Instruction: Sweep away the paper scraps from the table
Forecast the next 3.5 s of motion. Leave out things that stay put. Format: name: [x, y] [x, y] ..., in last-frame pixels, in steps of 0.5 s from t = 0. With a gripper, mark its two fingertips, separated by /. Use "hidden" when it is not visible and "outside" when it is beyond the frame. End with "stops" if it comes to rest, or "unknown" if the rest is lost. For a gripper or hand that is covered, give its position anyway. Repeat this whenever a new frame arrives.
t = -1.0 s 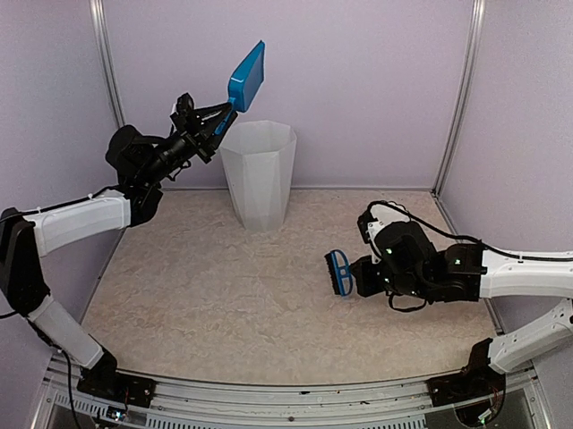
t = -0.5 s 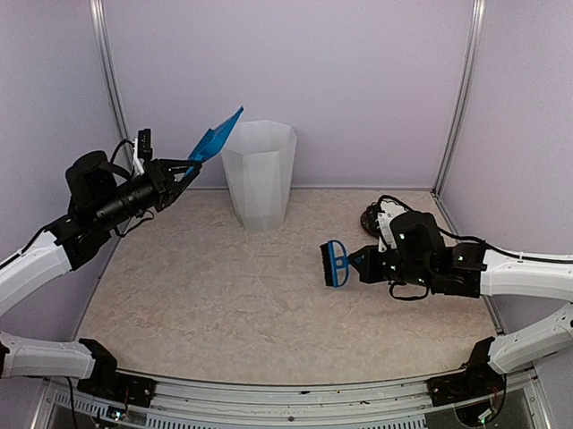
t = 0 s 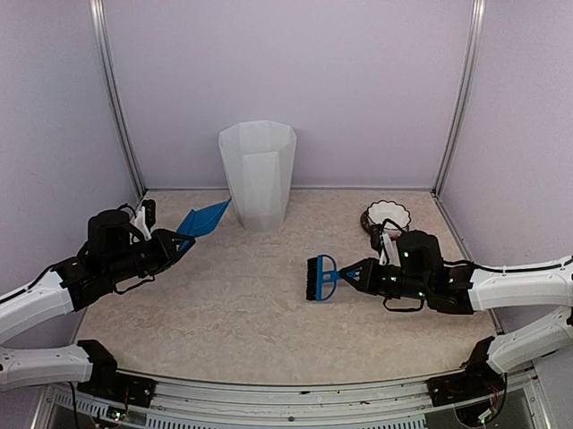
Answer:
blue dustpan: [201, 223] [204, 243] [207, 262] [210, 266] [214, 269] stops
blue hand brush: [327, 277] [323, 286] [320, 294] [321, 297] stops
robot's left gripper: [189, 243]/[192, 240] [194, 261]/[198, 258] [197, 277]/[202, 275] [206, 274]/[211, 272] [192, 264]/[222, 252] [161, 222]/[191, 206] [121, 194]/[151, 180] [125, 217]/[158, 212]
robot's right gripper: [342, 273]/[343, 273] [334, 284]/[334, 284] [333, 288]/[336, 290] [347, 283]/[366, 295] [383, 254]/[414, 262] [413, 226]/[450, 223] [425, 237]/[458, 231] [422, 236]/[452, 229]

